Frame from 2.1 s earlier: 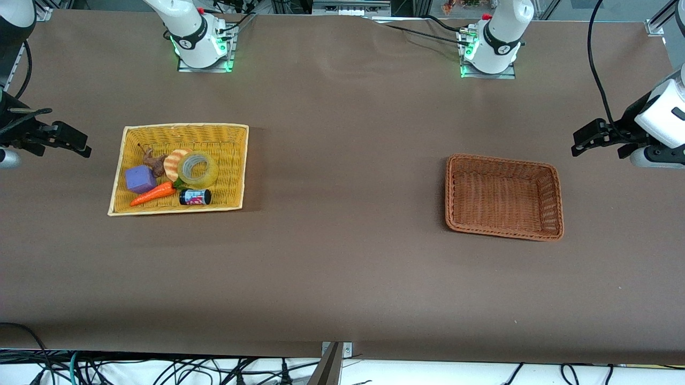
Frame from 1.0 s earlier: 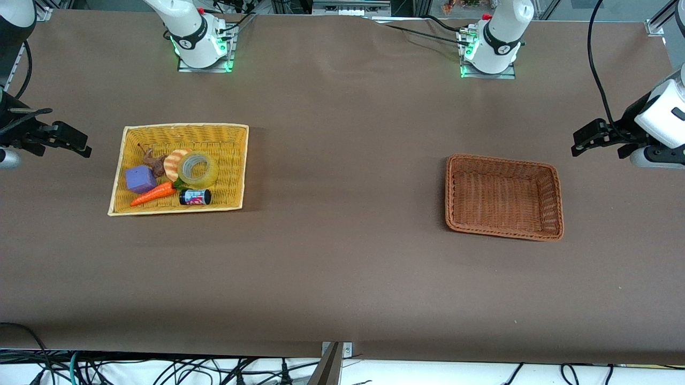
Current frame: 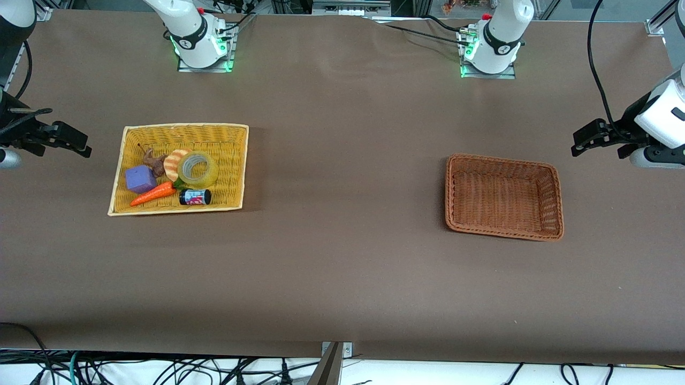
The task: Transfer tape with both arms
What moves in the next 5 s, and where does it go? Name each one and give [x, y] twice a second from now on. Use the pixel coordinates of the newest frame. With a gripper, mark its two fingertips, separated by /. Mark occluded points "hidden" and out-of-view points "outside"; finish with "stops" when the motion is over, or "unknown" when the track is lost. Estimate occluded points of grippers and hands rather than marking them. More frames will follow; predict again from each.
yellow tape roll: [198, 170] [198, 170] [198, 170] [198, 170] [198, 170] [198, 170] [199, 170] [209, 166] [246, 161] [333, 156] [345, 163]
robot's right gripper: [45, 152]/[88, 154] [62, 159]/[102, 161] [144, 175]/[176, 177] [186, 168]/[214, 171] [190, 165]/[217, 168] [201, 165]/[227, 166] [210, 167]/[222, 167] [205, 168]/[212, 168] [253, 162]/[261, 163] [338, 156]/[345, 157] [355, 163]/[362, 164]

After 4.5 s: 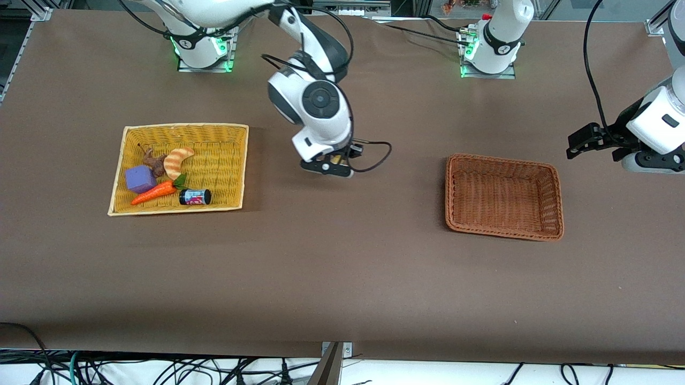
yellow tape roll: [333, 156] [344, 162] [345, 163] [345, 163] [345, 163] [345, 163] [345, 163] [345, 163] [345, 163] [345, 163] [373, 168]
robot's left gripper: [570, 154]/[612, 156] [566, 156]/[608, 158] [557, 155]/[598, 158] [551, 160]/[591, 163] [547, 161]/[586, 164] [484, 165]/[520, 169] [396, 178]/[429, 179] [356, 173]/[385, 173] [349, 161]/[376, 163] [352, 164]/[376, 165] [358, 164]/[365, 165]
robot's right gripper: [337, 156]/[344, 157] [355, 163]/[361, 164] [355, 164]/[361, 165] [347, 170]/[367, 173] [253, 185]/[289, 186] [133, 197]/[170, 194] [62, 167]/[102, 168] [45, 151]/[87, 152] [34, 143]/[78, 142] [37, 146]/[81, 146] [40, 148]/[84, 147]

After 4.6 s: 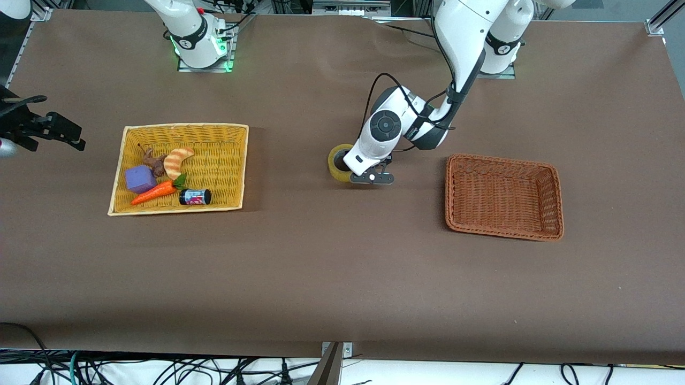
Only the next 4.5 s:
yellow tape roll: [345, 163] [383, 170] [422, 177] [452, 183] [469, 187] [481, 190] stops
robot's left gripper: [355, 164]/[372, 164] [362, 167]/[369, 167] [429, 186]/[436, 187] [482, 187]/[489, 190] [493, 194]/[499, 197] [491, 193]/[510, 200] [502, 178]/[534, 190] [548, 138]/[591, 154] [577, 122]/[628, 140] unknown

